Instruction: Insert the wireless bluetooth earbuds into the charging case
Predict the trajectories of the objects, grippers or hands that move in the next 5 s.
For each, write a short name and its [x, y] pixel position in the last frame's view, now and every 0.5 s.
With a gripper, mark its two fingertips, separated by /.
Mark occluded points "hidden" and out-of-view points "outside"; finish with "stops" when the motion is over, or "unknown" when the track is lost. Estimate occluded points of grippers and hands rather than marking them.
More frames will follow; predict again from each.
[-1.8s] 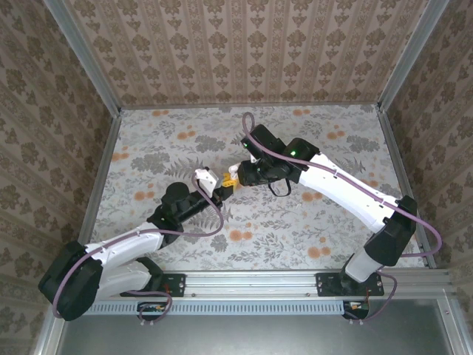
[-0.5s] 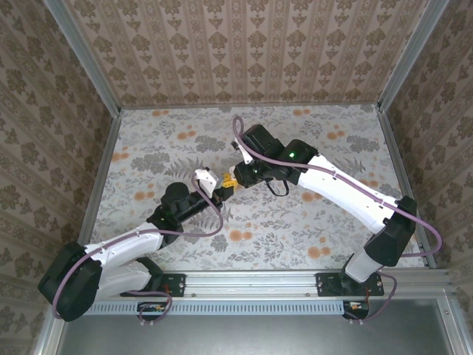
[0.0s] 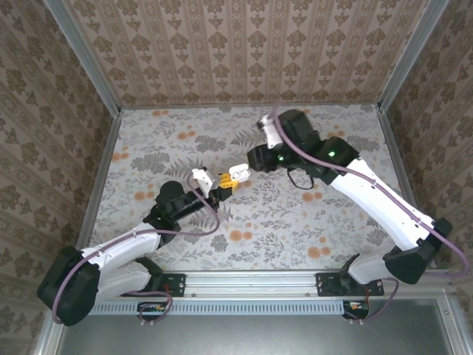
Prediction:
white earbud charging case: [239, 173] [249, 176] [252, 177] [249, 173] [251, 172] [254, 173] [257, 174] [259, 173] stops
white wireless earbud: [243, 175] [253, 177] hidden hidden hidden hidden hidden hidden hidden [265, 172] [266, 172]
robot's left gripper: [234, 179]/[235, 181] [243, 181]/[243, 183] [246, 181]/[246, 183] [244, 176]/[245, 178] [245, 171]/[245, 173] [250, 171]/[250, 173] [252, 176]/[253, 177] [254, 173]/[255, 175] [254, 170]/[254, 172] [257, 175]/[257, 176] [256, 177]/[257, 179]
robot's right gripper: [249, 158]/[258, 155] [251, 159]/[258, 162] [245, 166]/[248, 167] [248, 172]/[251, 172] [253, 177]/[257, 177] [255, 162]/[261, 160] [257, 167]/[261, 166] [258, 170]/[268, 165] [261, 170]/[271, 165] [263, 161]/[273, 160] [268, 160]/[275, 159]

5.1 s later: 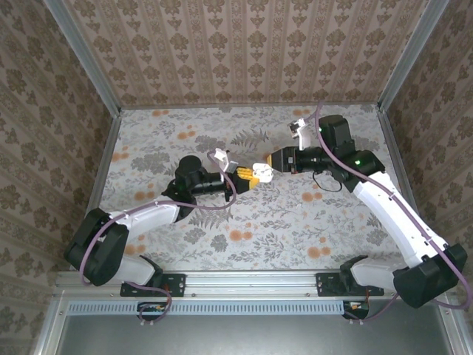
white earbud charging case: [262, 172] [262, 173] [263, 176] [263, 176] [263, 177] [263, 180] [264, 181] [264, 182] stops
robot's left gripper: [256, 177]/[257, 179] [256, 177]/[257, 179] [256, 180]/[257, 182] [257, 180]/[258, 183] [257, 181]/[257, 183] [257, 184]/[258, 186] [258, 184]/[258, 186] [258, 187]/[258, 189] stops
robot's right gripper: [268, 160]/[275, 160] [269, 169]/[271, 169] [272, 172]/[273, 172] [260, 178]/[262, 177] [256, 179]/[257, 179] [259, 175]/[261, 174] [259, 178]/[263, 177] [260, 181]/[264, 179] [259, 182]/[265, 179] [257, 186]/[263, 181] [259, 185]/[262, 183]

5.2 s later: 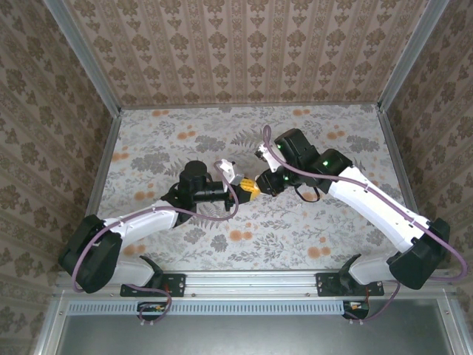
white earbud charging case: [265, 185] [265, 183] [265, 183] [265, 183] [265, 182] [265, 181] [264, 183] [264, 183] [265, 179] [264, 172] [262, 167]
robot's left gripper: [257, 188]/[258, 190] [258, 186]/[258, 189] [258, 186]/[258, 189] [258, 186]/[259, 188] [258, 186]/[258, 188] [257, 185]/[258, 187] [258, 185]/[258, 187] [257, 183]/[258, 186] [257, 178]/[258, 180] [258, 176]/[259, 177] [256, 167]/[256, 169]
robot's right gripper: [259, 184]/[262, 182] [261, 181]/[264, 180] [260, 181]/[268, 177] [264, 176]/[266, 175] [259, 181]/[261, 181] [275, 163]/[281, 164] [260, 168]/[263, 170] [260, 174]/[263, 174] [264, 170]/[266, 169] [260, 172]/[269, 169] [262, 182]/[273, 178]

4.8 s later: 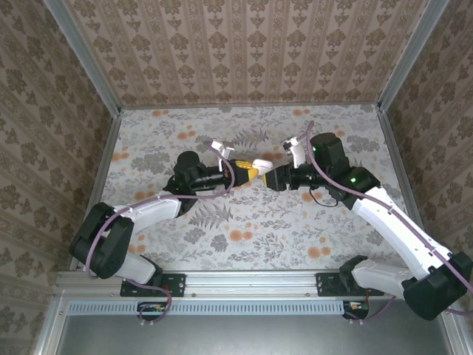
white earbud charging case: [262, 166] [263, 170] [264, 180] [259, 183] [259, 184] [258, 178] [258, 180] [259, 180] [258, 177] [257, 175] [255, 183]
robot's left gripper: [256, 169]/[256, 170] [256, 171]/[257, 172] [255, 184]/[255, 186] [252, 185]/[253, 187] [251, 188]/[252, 191] [248, 182]/[249, 185] [249, 183]/[250, 186] [251, 184]/[252, 187] [250, 180]/[250, 182] stops
robot's right gripper: [263, 178]/[273, 173] [264, 174]/[275, 172] [267, 164]/[278, 164] [267, 185]/[276, 182] [278, 180]/[285, 179] [278, 173]/[283, 172] [266, 176]/[270, 174] [265, 179]/[271, 176] [267, 182]/[272, 179] [262, 182]/[267, 179] [261, 182]/[267, 179]

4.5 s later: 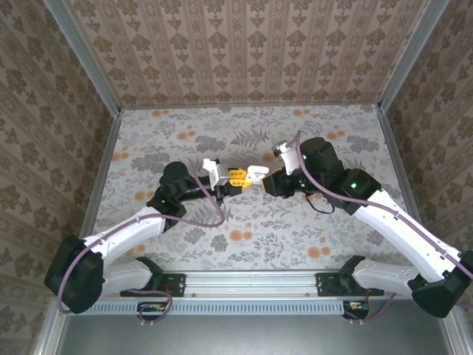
white earbud charging case: [257, 175] [255, 183] [254, 191] [251, 196] [248, 197] [245, 197] [243, 197] [245, 196] [247, 195] stops
robot's left gripper: [250, 178]/[250, 181] [251, 178]/[251, 181] [250, 188]/[250, 191] [243, 199]/[244, 201] [243, 203]/[244, 205] [241, 201]/[242, 203] [239, 201]/[240, 203] [239, 197]/[240, 199] stops
robot's right gripper: [261, 182]/[267, 179] [261, 182]/[267, 179] [260, 187]/[266, 186] [253, 193]/[259, 193] [247, 200]/[251, 201] [254, 196]/[255, 197] [260, 196]/[264, 197] [254, 200]/[261, 200] [251, 199]/[258, 198] [249, 199]/[254, 199] [253, 197]/[256, 196]

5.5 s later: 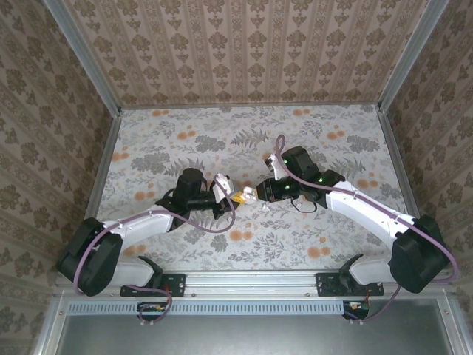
robot's right gripper: [256, 193]/[259, 193] [252, 192]/[255, 192] [249, 190]/[251, 190] [245, 194]/[248, 193] [242, 194]/[249, 190] [248, 181]/[259, 181] [241, 185]/[251, 188] [244, 184]/[253, 188] [248, 184]/[257, 188] [242, 187]/[252, 190] [243, 188]/[249, 189]

